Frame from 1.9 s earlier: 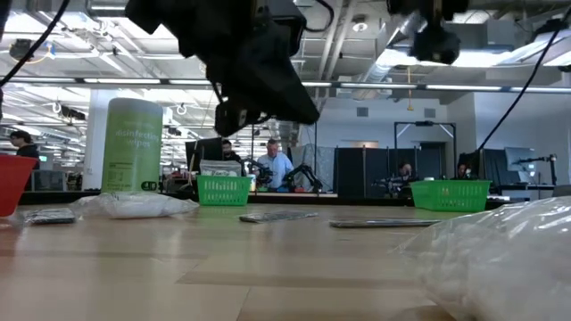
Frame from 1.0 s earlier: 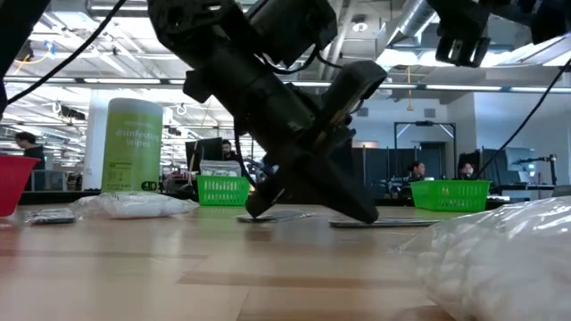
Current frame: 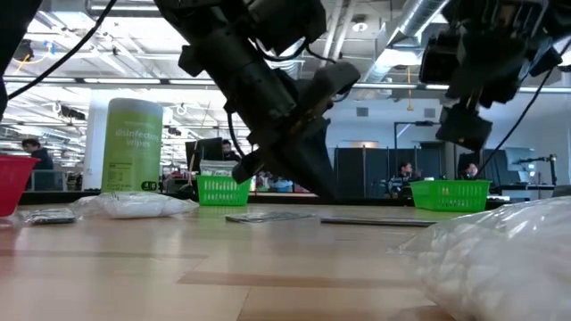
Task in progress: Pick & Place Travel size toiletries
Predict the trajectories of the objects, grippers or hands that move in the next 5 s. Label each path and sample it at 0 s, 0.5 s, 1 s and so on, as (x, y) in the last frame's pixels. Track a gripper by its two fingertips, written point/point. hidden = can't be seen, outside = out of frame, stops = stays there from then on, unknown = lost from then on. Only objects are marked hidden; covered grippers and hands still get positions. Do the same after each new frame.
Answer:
black comb in clear wrapper: (379, 221) (379, 221) (385, 219) (391, 217) (385, 221) (383, 221) (378, 223) (388, 221) (391, 221) (395, 218) (399, 212)
robot's left gripper: (337, 199)/(337, 199) (336, 203)/(336, 203) (329, 221)/(329, 221) (317, 243)/(317, 243) (309, 251)/(309, 251) (297, 261)/(297, 261) (314, 221)/(314, 221) (323, 226)/(323, 226) (319, 235)/(319, 235) stops
robot's right gripper: (448, 99)/(438, 138) (443, 143)/(434, 177) (431, 159)/(422, 190) (425, 188)/(418, 215) (422, 176)/(416, 205) (393, 161)/(392, 189) (393, 159)/(392, 188) (394, 159)/(393, 188) (404, 194)/(403, 218) (403, 202)/(400, 236) (385, 197)/(382, 229)

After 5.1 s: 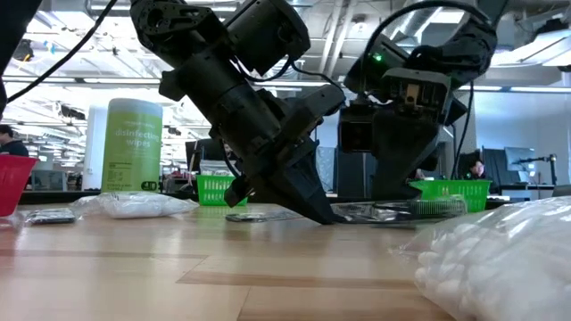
black comb in clear wrapper: (399, 210) (402, 175) (366, 91) hidden hidden hidden hidden hidden hidden hidden hidden
robot's left gripper: (317, 237)/(317, 237) (313, 221)/(313, 221) (317, 30)/(317, 30) outside outside outside outside outside outside outside outside
robot's right gripper: (386, 207)/(383, 235) (384, 213)/(384, 214) (340, 64)/(340, 64) outside outside outside outside outside outside outside outside

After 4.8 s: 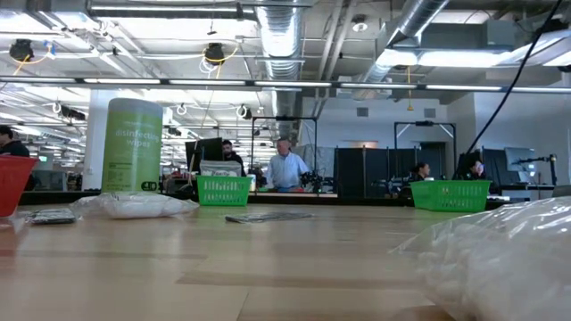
robot's right gripper: outside outside outside outside outside (439, 11)/(440, 14) (529, 95)/(530, 95) outside outside outside outside

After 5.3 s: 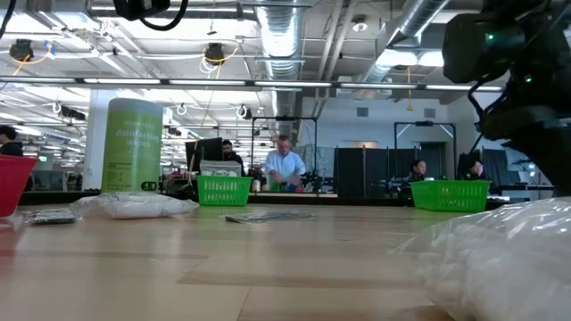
clear bag of white cotton items: hidden (528, 214) (529, 214) (532, 214) (532, 214) (532, 214) (489, 212) (467, 210) stops
robot's right gripper: outside (499, 205)/(554, 217) (519, 164)/(561, 192) outside outside outside outside outside outside outside outside

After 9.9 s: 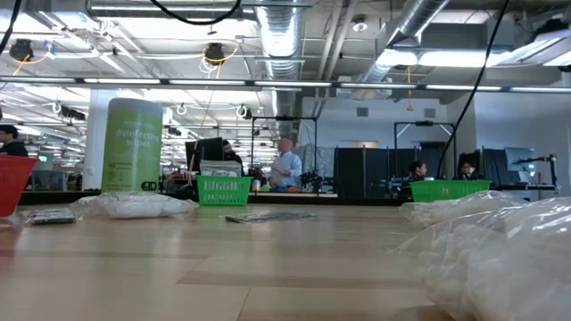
robot's left gripper: outside outside outside (12, 99)/outside outside outside outside outside outside outside (22, 92)/(5, 62)

